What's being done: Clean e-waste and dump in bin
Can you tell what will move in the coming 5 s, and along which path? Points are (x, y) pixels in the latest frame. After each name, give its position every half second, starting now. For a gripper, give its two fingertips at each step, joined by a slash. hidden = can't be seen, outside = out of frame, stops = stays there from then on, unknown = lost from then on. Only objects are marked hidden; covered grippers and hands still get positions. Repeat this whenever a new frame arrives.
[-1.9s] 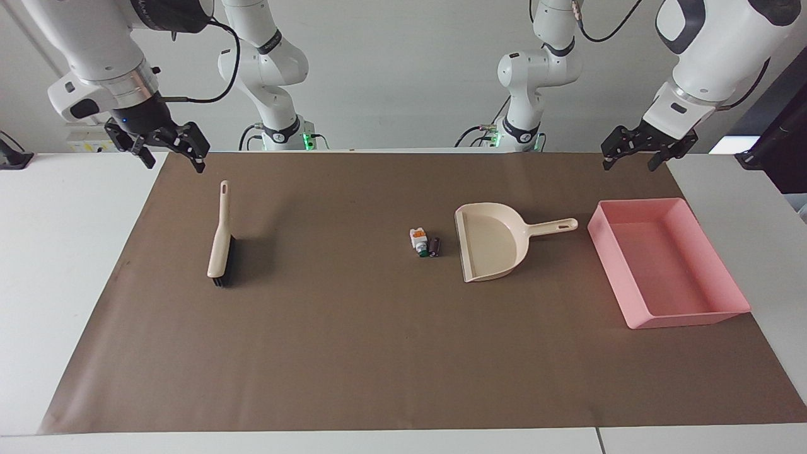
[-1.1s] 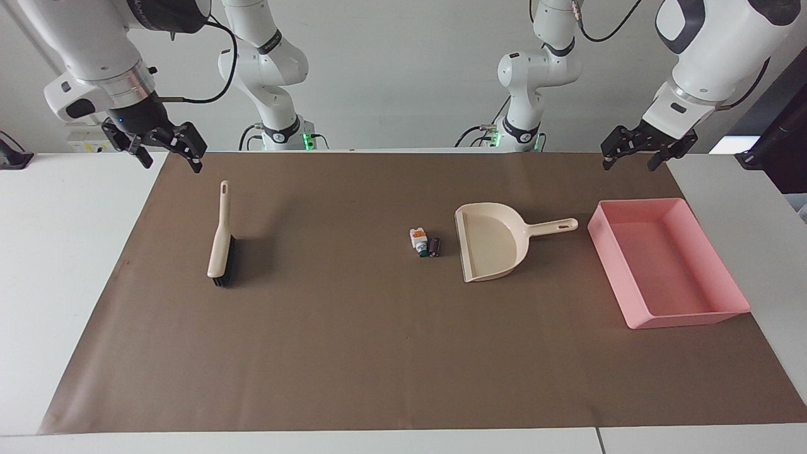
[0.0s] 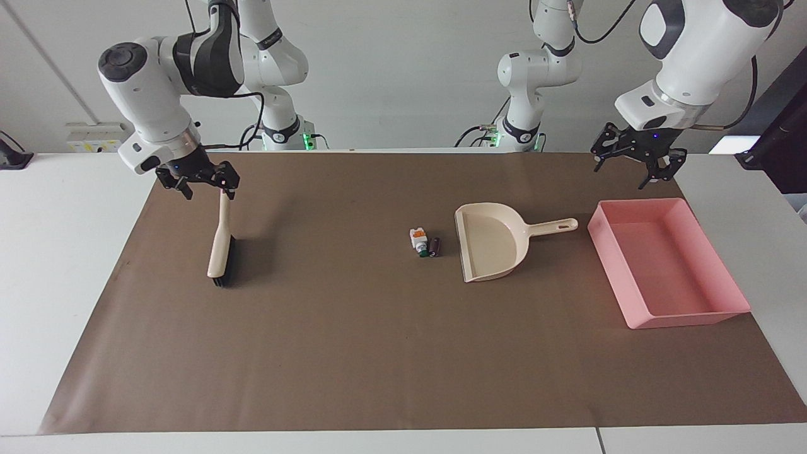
beige hand brush: (222, 241) (222, 241) (222, 241) (222, 241) (222, 241) (251, 241) (299, 237) (348, 228) (389, 224) (424, 221) (457, 218)
white, green and orange push-button switch: (419, 241) (419, 241) (419, 241) (419, 241) (419, 241) (419, 241) (419, 241) (419, 241) (419, 241) (436, 241) (470, 244)
small black capacitor: (434, 247) (434, 247) (434, 247) (434, 247) (434, 247) (434, 247) (434, 247) (434, 247) (434, 247) (448, 248) (481, 254)
robot's left gripper: (601, 168)/(642, 184) (581, 188)/(608, 214) (559, 211)/(574, 238) (546, 222)/(557, 248) (540, 225)/(549, 249) (538, 232)/(542, 242) (543, 233)/(547, 243) (553, 229)/(556, 239) (543, 230)/(547, 240) (535, 230)/(538, 240) (535, 228)/(539, 239)
robot's right gripper: (191, 197)/(230, 197) (205, 212)/(238, 213) (211, 213)/(243, 213) (218, 214)/(238, 214) (224, 215)/(233, 215) (242, 208)/(253, 208) (298, 204)/(308, 205) (347, 196)/(356, 197) (384, 201)/(392, 202) (416, 199)/(425, 199) (460, 196)/(468, 195)

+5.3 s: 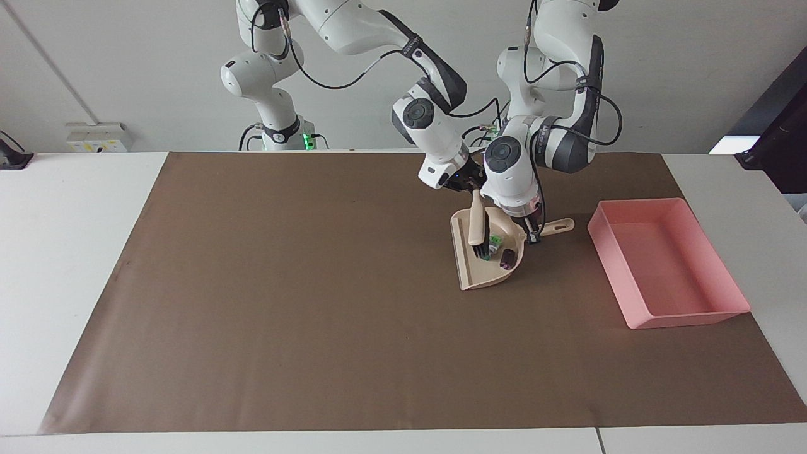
beige hand brush: (478, 217) (428, 204) (328, 215) (249, 229) (216, 237) (218, 239) (220, 240) stops
beige dustpan: (497, 246) (499, 248) (506, 245) (535, 235) (593, 222) (655, 217) (697, 221) (719, 238) (732, 235) (739, 230) (730, 209)
white, green and orange push-button switch: (493, 247) (493, 251) (499, 247) (529, 237) (589, 225) (652, 220) (695, 222) (710, 234) (667, 242) (639, 265) (641, 265)
small black capacitor: (508, 259) (501, 262) (517, 264) (548, 257) (609, 245) (672, 238) (714, 239) (722, 250) (663, 260) hidden hidden
robot's left gripper: (534, 231)/(537, 241) (538, 240)/(540, 250) (544, 241)/(547, 251) (577, 229)/(580, 240) (642, 217)/(646, 228) (706, 207)/(712, 218) (752, 204)/(760, 215) (775, 208)/(784, 219) (794, 200)/(803, 212) (806, 190)/outside (803, 165)/outside
robot's right gripper: (475, 193)/(483, 191) (434, 176)/(443, 174) (328, 181)/(338, 180) (240, 196)/(250, 196) (217, 208)/(226, 208) (220, 212)/(230, 212) (222, 213)/(232, 213) (224, 214)/(233, 213) (208, 212)/(241, 210) (191, 217)/(231, 217) (155, 180)/(202, 184)

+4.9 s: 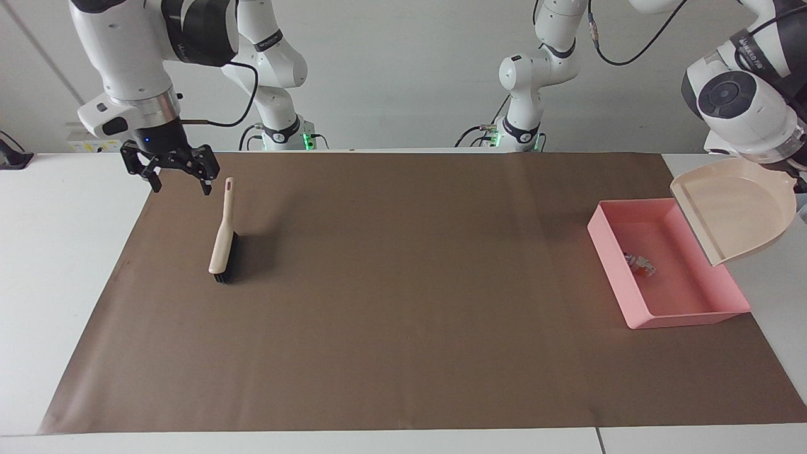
beige dustpan: (741, 208) (656, 214) (569, 230) (527, 244) (506, 246) stops
robot's left gripper: outside (715, 188)/(722, 199) (612, 211)/(617, 222) (565, 233)/(567, 243) (546, 239)/(547, 250) (542, 236)/(545, 249) (555, 209)/(578, 232) (589, 203)/(626, 215) (621, 189)/(662, 191) (648, 170)/(691, 169) (646, 169)/(689, 168)
robot's right gripper: (158, 188)/(205, 191) (146, 146)/(193, 154) (158, 152)/(204, 159) (160, 149)/(206, 156) (159, 149)/(205, 155) (159, 149)/(205, 155) (161, 150)/(207, 156) (163, 151)/(209, 157) (166, 155)/(212, 158) (165, 161)/(211, 165) (167, 162)/(212, 165)

